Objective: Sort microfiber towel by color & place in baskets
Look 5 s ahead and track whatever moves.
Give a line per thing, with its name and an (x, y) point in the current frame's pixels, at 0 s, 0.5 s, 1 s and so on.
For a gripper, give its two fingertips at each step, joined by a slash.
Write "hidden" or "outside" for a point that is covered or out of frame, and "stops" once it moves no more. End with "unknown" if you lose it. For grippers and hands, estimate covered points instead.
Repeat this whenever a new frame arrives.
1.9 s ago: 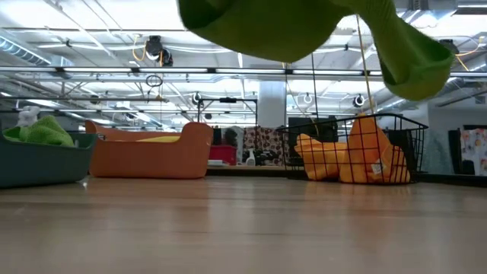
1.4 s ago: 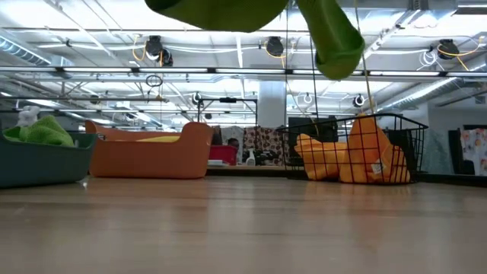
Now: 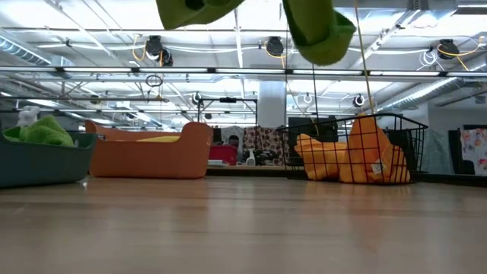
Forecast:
green microfiber towel: (266, 17) (259, 22) (252, 23) (255, 13) (246, 4) hidden (191, 5) (189, 6) hidden hidden hidden

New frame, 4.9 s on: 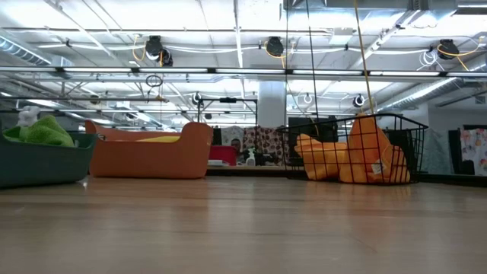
green microfiber towel: hidden hidden (55, 70) (32, 123) (32, 126) (29, 124) (26, 122) (26, 135) (26, 139) (26, 137) (31, 139)
robot's left gripper: outside outside (74, 66)/(74, 65) (23, 128)/(26, 128) (15, 131)/(26, 132) outside (5, 78)/outside (27, 115)/(27, 115) (35, 131)/(35, 132) (26, 98)/(25, 98) (17, 137)/(17, 137)
robot's right gripper: outside outside/(287, 5) (305, 9)/(299, 18) (307, 11)/(299, 18) (294, 19)/(291, 24) (298, 18)/(293, 24) (299, 20)/(294, 25) (298, 20)/(293, 24) (295, 23)/(291, 26) (300, 25)/(294, 28) (309, 19)/(300, 23)

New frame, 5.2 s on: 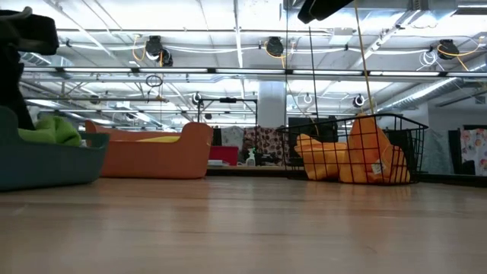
robot's left gripper: (34, 131)/(34, 131) (52, 82)/(52, 82) outside outside (168, 51)/(166, 50) (132, 58)/(130, 58) (116, 59)/(114, 58) (110, 60)/(109, 60) (102, 57)/(101, 57) (108, 59)/(107, 59) (112, 62)/(111, 62)
robot's right gripper: (310, 19)/(301, 23) outside outside outside (395, 30)/(395, 30) (417, 58)/(417, 58) (403, 69)/(403, 69) (382, 75)/(382, 75) (374, 78)/(374, 78) (367, 79)/(367, 79) (385, 86)/(385, 86)

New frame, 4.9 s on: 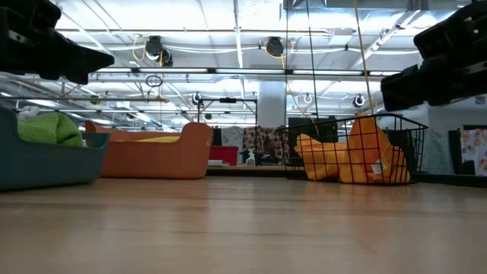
robot's left gripper: (112, 62)/(111, 62) (109, 60)/(108, 60) (110, 61)/(109, 61) (116, 64)/(115, 64) (124, 71)/(124, 71) stops
robot's right gripper: (378, 85)/(378, 85) (393, 78)/(393, 78) (394, 63)/(394, 63) stops

